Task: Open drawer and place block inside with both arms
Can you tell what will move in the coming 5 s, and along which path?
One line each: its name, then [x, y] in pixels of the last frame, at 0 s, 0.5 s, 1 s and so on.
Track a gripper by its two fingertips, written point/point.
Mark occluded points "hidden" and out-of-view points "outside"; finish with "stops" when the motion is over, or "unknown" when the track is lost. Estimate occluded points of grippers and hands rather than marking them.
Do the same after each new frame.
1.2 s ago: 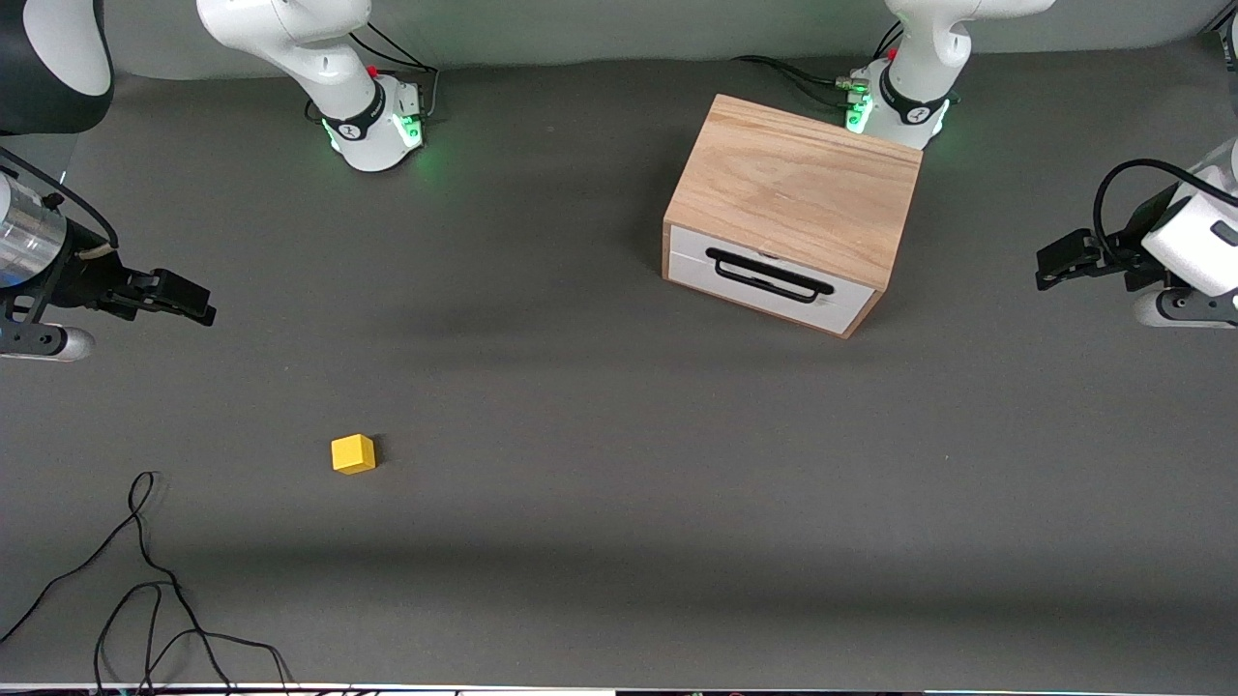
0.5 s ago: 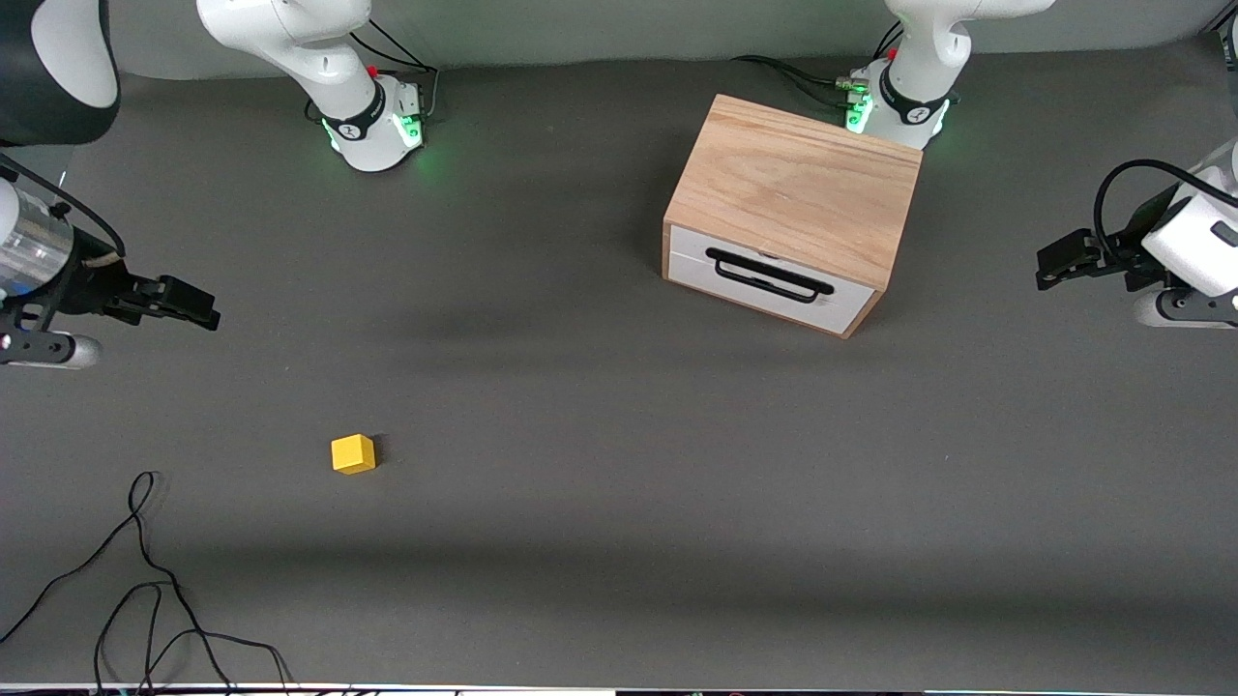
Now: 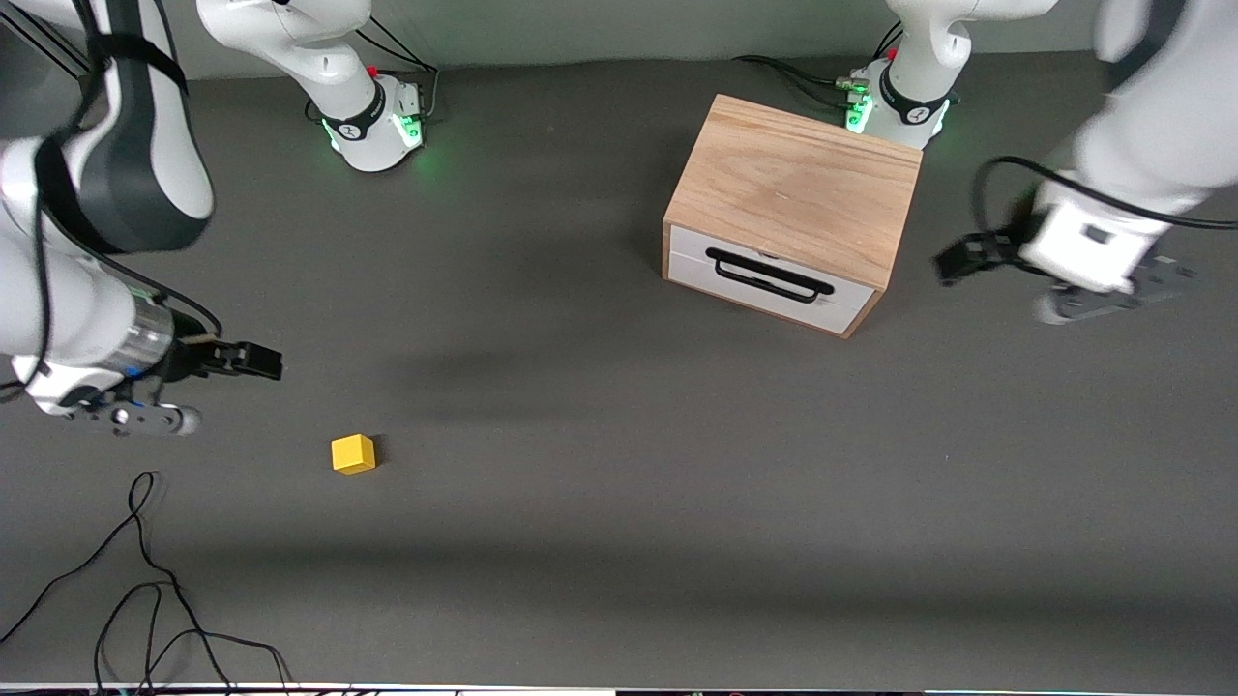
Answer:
white-fronted wooden drawer: [783, 228] [783, 228] [783, 228] [783, 228] [783, 228] [783, 228] [783, 228] [781, 232] [779, 238] [772, 258] [762, 284]
robot's left gripper: [946, 278]/[1020, 258] [784, 267]/[826, 211] [750, 267]/[779, 207] [756, 324]/[781, 268] [752, 344]/[775, 292] [752, 331]/[773, 281] [745, 329]/[767, 280] [739, 344]/[761, 293] [738, 347]/[760, 297] [730, 370]/[752, 320] [717, 405]/[739, 354]
robot's right gripper: [210, 370]/[276, 373] [247, 403]/[309, 404] [268, 424]/[328, 415] [291, 448]/[347, 437] [301, 459]/[355, 445] [308, 458]/[361, 445] [316, 459]/[367, 447] [323, 462]/[373, 450] [325, 463]/[362, 453] stops

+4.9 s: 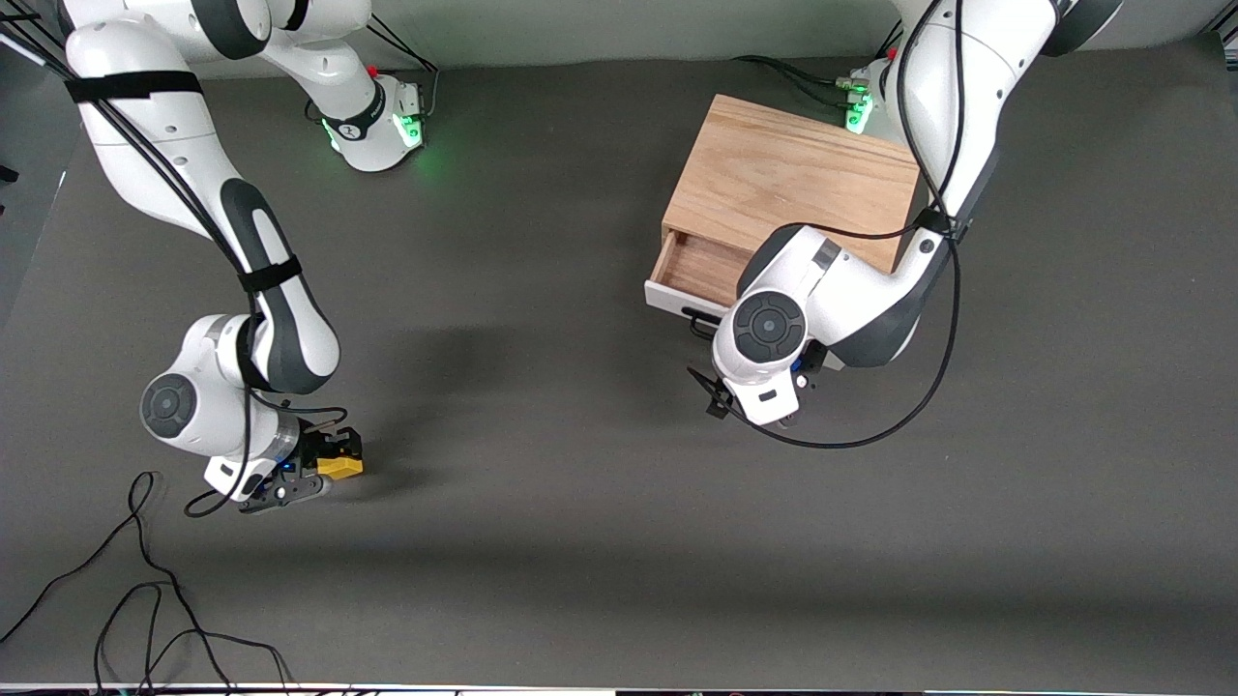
yellow block: [338, 460] [316, 454] [319, 440] [385, 405] [567, 330] [691, 295] [718, 296] [718, 303] stops
white-fronted wooden drawer: [764, 278] [755, 305] [749, 323] stops
robot's left gripper: [719, 398]/[741, 347] [709, 439]/[729, 388] [715, 476]/[737, 422] [856, 416]/[899, 361] [1033, 342]/[1102, 309] [1077, 300]/[1157, 291] [1063, 299]/[1144, 292] [1070, 303]/[1152, 297] [1061, 304]/[1144, 299] stops
robot's right gripper: [328, 464]/[356, 455] [305, 453]/[336, 446] [286, 448]/[322, 442] [368, 403]/[405, 405] [562, 320]/[600, 327] [692, 286]/[729, 290] [701, 301]/[733, 306] [696, 301]/[735, 309] [689, 300]/[744, 311] [584, 291]/[649, 309] [379, 324]/[449, 337]

